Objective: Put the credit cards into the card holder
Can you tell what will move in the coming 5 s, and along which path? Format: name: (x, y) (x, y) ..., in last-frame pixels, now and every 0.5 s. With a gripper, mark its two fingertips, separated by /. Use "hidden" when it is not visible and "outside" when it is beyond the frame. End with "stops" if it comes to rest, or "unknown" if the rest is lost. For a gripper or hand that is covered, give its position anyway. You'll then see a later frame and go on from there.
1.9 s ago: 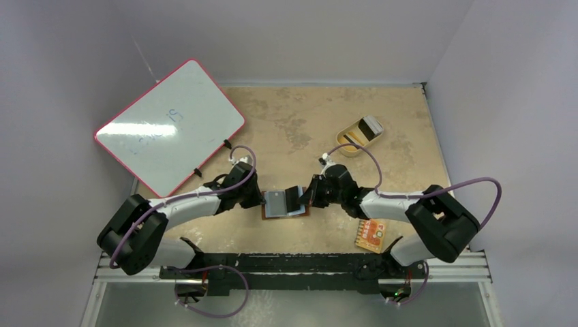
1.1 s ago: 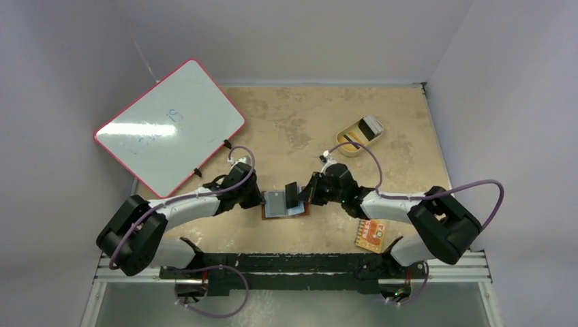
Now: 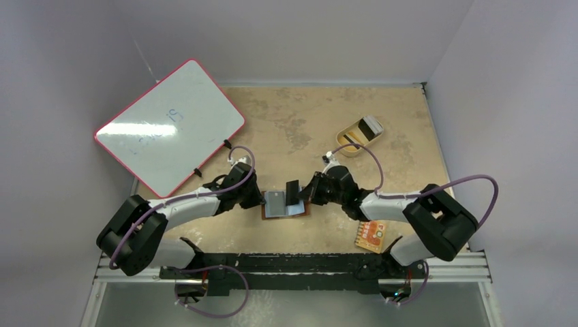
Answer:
black credit card: (292, 192) (292, 193) (290, 192) (290, 200) (291, 203) (287, 203) (283, 203) (281, 201) stops
robot's right gripper: (297, 195)/(297, 195) (296, 196)/(296, 196) (295, 195)/(295, 195) (295, 203)/(295, 203) (296, 206)/(296, 206) (296, 210)/(296, 210) (288, 207)/(288, 207) (281, 201)/(287, 201) (278, 193)/(287, 192) (278, 193)/(287, 192) (283, 186)/(294, 187)

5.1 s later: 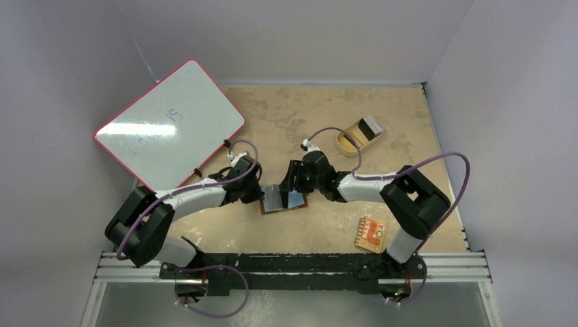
robot's right gripper: (281, 185)/(292, 186) (275, 184)/(284, 184) (271, 187)/(279, 186) (273, 191)/(281, 190) (274, 201)/(283, 202) (273, 202)/(275, 202) (278, 191)/(281, 191) (278, 190)/(283, 190) (273, 196)/(275, 195) (281, 192)/(281, 192) (293, 190)/(293, 190)

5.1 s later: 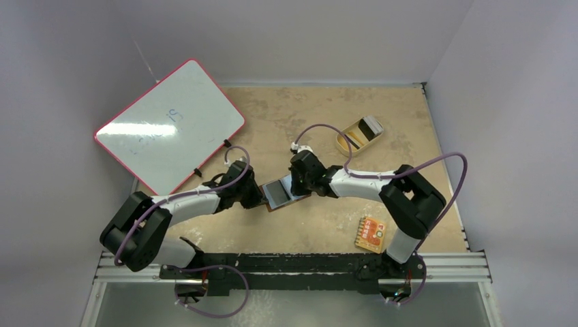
black credit card: (366, 129) (366, 129) (366, 129) hidden hidden hidden hidden hidden hidden (337, 128) (297, 144)
robot's left gripper: (266, 200)/(267, 200) (265, 200)/(266, 200) (256, 187)/(265, 184) (246, 177)/(263, 174) (242, 178)/(259, 177) (242, 178)/(259, 177) (242, 178)/(259, 177) (242, 178)/(259, 177) (241, 178)/(258, 177) (252, 178)/(268, 175) (271, 161)/(282, 155)
robot's right gripper: (292, 190)/(292, 190) (285, 195)/(285, 195) (289, 165)/(298, 164) (346, 125)/(361, 123) (368, 129)/(384, 124) (369, 128)/(381, 123) (373, 124)/(378, 122) (373, 124)/(373, 124) (369, 124)/(369, 124) (342, 126)/(342, 126) (300, 149)/(300, 149)

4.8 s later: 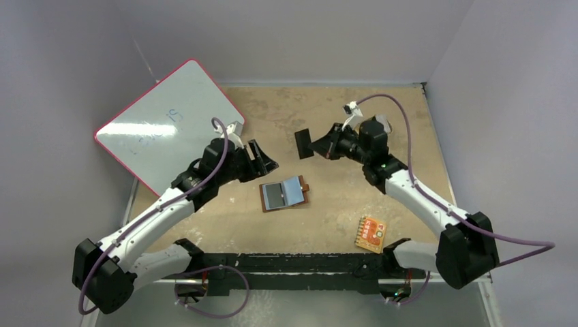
black credit card: (303, 144) (286, 145) (286, 147) (283, 159) (279, 185) (279, 193) stops
robot's left gripper: (263, 169)/(277, 164) (275, 151)/(282, 146) (278, 148)/(279, 147) (276, 158)/(277, 157) (273, 183)/(273, 183) (274, 190)/(275, 189) (272, 193)/(273, 193) (274, 191)/(275, 190) (274, 194)/(274, 194) (274, 191)/(275, 191) (273, 190)/(274, 189)
robot's right gripper: (310, 144)/(310, 144) (293, 146)/(293, 146) (292, 150)/(292, 150) (299, 158)/(305, 159) (297, 179)/(304, 178) (300, 187)/(303, 187) stops

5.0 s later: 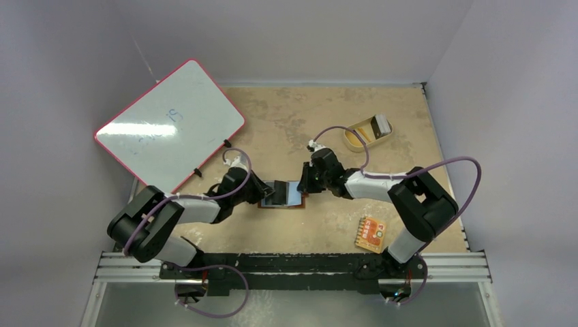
brown card holder with clear sleeves: (282, 194) (281, 197) (280, 197) (280, 197) (280, 198) (279, 198) (279, 199) (276, 199) (271, 200) stops
black credit card: (272, 194) (271, 196) (270, 196) (270, 196) (270, 197) (270, 197) (269, 198) (267, 198) (262, 198) stops
black credit card: (279, 192) (282, 195) (283, 196) (284, 197) (286, 198) (287, 198) (288, 199) (286, 200) (281, 202) stops
robot's left gripper: (273, 190)/(274, 189) (278, 194)/(280, 193) (272, 193)/(279, 189) (276, 190)/(283, 187) (281, 191)/(289, 187) (285, 193)/(292, 189) (284, 194)/(292, 190) (265, 190)/(274, 186) (251, 195)/(262, 191) (241, 197)/(254, 193) (242, 198)/(255, 193)
robot's right gripper: (298, 188)/(300, 188) (298, 191)/(301, 191) (297, 190)/(307, 190) (299, 196)/(308, 197) (298, 196)/(305, 196) (297, 194)/(303, 194) (296, 195)/(303, 195) (286, 204)/(294, 202) (293, 207)/(302, 202) (286, 205)/(293, 199) (288, 209)/(292, 203)

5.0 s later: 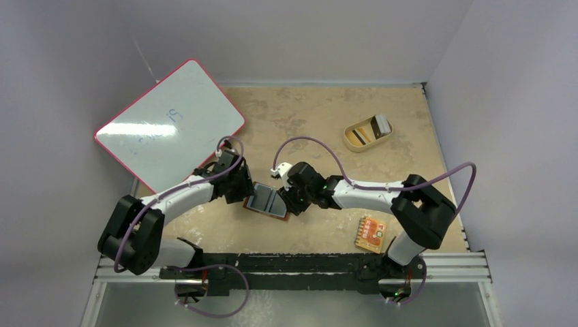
brown card holder with clear sleeves: (267, 201) (268, 202) (275, 204) (283, 210) (289, 213) (296, 216) stops
robot's left gripper: (243, 198)/(256, 193) (244, 198)/(257, 194) (253, 199)/(265, 194) (274, 196)/(278, 190) (261, 200)/(271, 192) (268, 206)/(278, 198) (278, 210)/(289, 204) (282, 210)/(291, 204) (288, 210)/(294, 204) (289, 208)/(297, 202) (280, 203)/(292, 199)
robot's right gripper: (288, 209)/(292, 203) (288, 206)/(289, 205) (281, 203)/(282, 202) (276, 200)/(277, 199) (280, 199)/(281, 199) (282, 202)/(287, 199) (294, 197)/(306, 197) (318, 214)/(323, 215) (315, 221)/(318, 222) (309, 220)/(311, 221) (309, 220)/(311, 221)

